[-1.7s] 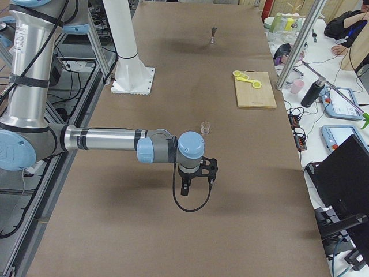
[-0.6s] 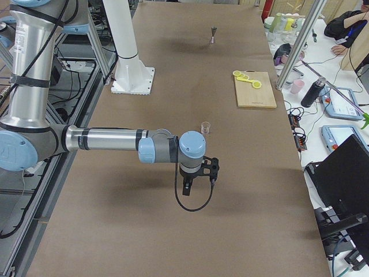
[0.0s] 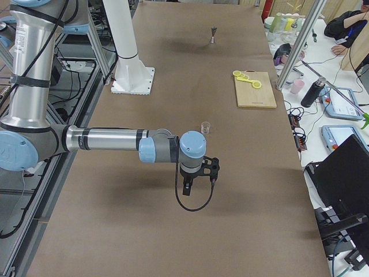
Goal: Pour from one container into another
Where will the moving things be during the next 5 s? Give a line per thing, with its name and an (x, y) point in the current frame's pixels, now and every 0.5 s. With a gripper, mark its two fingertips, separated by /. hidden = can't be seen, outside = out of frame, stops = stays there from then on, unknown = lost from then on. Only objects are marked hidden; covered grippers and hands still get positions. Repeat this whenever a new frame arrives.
robot's right gripper: (190, 171)/(187, 191) (190, 172)/(187, 191) (190, 172)/(187, 191) (190, 172)/(187, 191) (190, 172)/(187, 191) (191, 171)/(188, 191) (191, 172)/(188, 191) (199, 166)/(198, 185) (208, 156)/(208, 175) (213, 141)/(216, 159) (213, 122)/(221, 138)

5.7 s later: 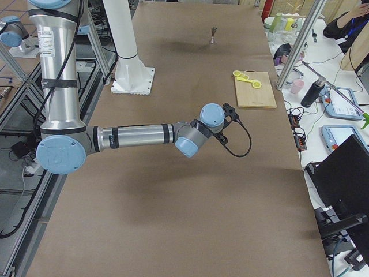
robot's left gripper: outside outside outside outside/(211, 6) (209, 8)/(204, 14) (200, 16)/(195, 22) (194, 18)/(191, 25) (195, 19)/(193, 26) (199, 16)/(199, 24) (203, 23)/(203, 29) (204, 28)/(205, 33)
robot's right gripper: (210, 127)/(221, 140) (208, 132)/(220, 146) (207, 134)/(220, 146) (208, 129)/(223, 138) (206, 129)/(223, 133) (201, 134)/(218, 133) (199, 135)/(215, 134) (203, 134)/(218, 133) (201, 132)/(216, 130) stops

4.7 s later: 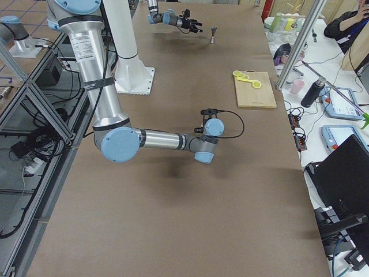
robot's left gripper: (203, 26)/(203, 32) (206, 28)/(207, 33) (207, 28)/(208, 33) (209, 29)/(210, 35) (213, 29)/(215, 35) (216, 30)/(217, 36) (217, 32)/(218, 35) (217, 33)/(218, 35) (217, 34)/(218, 36) (217, 34)/(217, 36) (220, 36)/(220, 37)
robot's right gripper: (201, 131)/(216, 129) (202, 129)/(216, 128) (202, 129)/(214, 128) (206, 130)/(213, 129) (212, 130)/(221, 130) (220, 125)/(229, 124) (229, 113)/(239, 113) (231, 108)/(240, 108) (231, 104)/(241, 104) (228, 106)/(238, 106) (226, 102)/(235, 102)

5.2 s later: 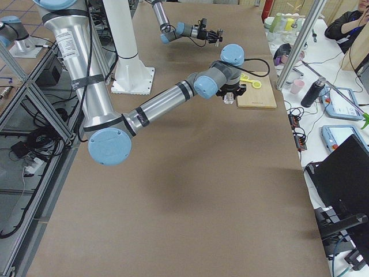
small clear glass cup: (229, 98) (227, 92) (225, 86) (226, 81) (227, 77) (226, 72) (223, 69) (221, 64) (221, 59) (221, 55) (219, 53)
metal jigger: (219, 38) hidden hidden hidden hidden (213, 59) (211, 63) stops
robot's left gripper: (223, 38)/(223, 39) (227, 44)/(226, 47) (226, 51)/(225, 53) (225, 54)/(223, 56) (224, 54)/(222, 56) (217, 61)/(215, 63) (217, 66)/(215, 68) stops
robot's right gripper: (224, 99)/(234, 98) (223, 92)/(233, 92) (219, 88)/(229, 87) (220, 81)/(231, 80) (222, 77)/(232, 77) (221, 74)/(231, 74) (218, 71)/(227, 71) (216, 66)/(225, 66) (217, 61)/(226, 61) (217, 57)/(226, 57) (215, 57)/(224, 56)

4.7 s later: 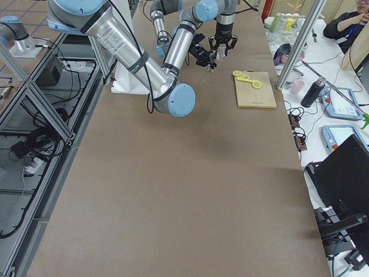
small clear glass cup: (221, 53) (218, 53) (215, 54) (213, 54) (211, 55) (211, 56) (212, 57) stops
robot's right gripper: (216, 57)/(225, 56) (215, 57)/(223, 56) (211, 56)/(219, 56) (207, 58)/(216, 57) (207, 58)/(215, 57) (207, 58)/(215, 57) (208, 59)/(216, 58) stops

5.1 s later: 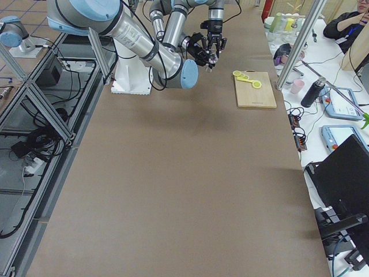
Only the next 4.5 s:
small clear glass cup: (213, 58) (214, 58) (216, 55) (218, 54) (221, 58) (222, 64) (218, 75) (216, 86) (215, 96) (214, 106)
metal jigger: (209, 63) (209, 63) (209, 63) (210, 62) (213, 59) (215, 57) hidden hidden hidden (219, 26)
robot's left gripper: (215, 66)/(213, 67) (215, 65)/(213, 67) (215, 65)/(213, 67) (215, 65)/(213, 67) (215, 65)/(213, 67) (224, 54)/(222, 56) (227, 43)/(225, 45) (222, 35)/(221, 37) (219, 29)/(218, 31) (224, 26)/(223, 28)
robot's right gripper: (209, 59)/(217, 60) (210, 59)/(217, 59) (212, 57)/(220, 56) (214, 55)/(221, 54) (219, 57)/(228, 56) (217, 68)/(226, 66) (213, 80)/(222, 77) (212, 85)/(220, 83) (209, 97)/(217, 96) (209, 107)/(217, 107)

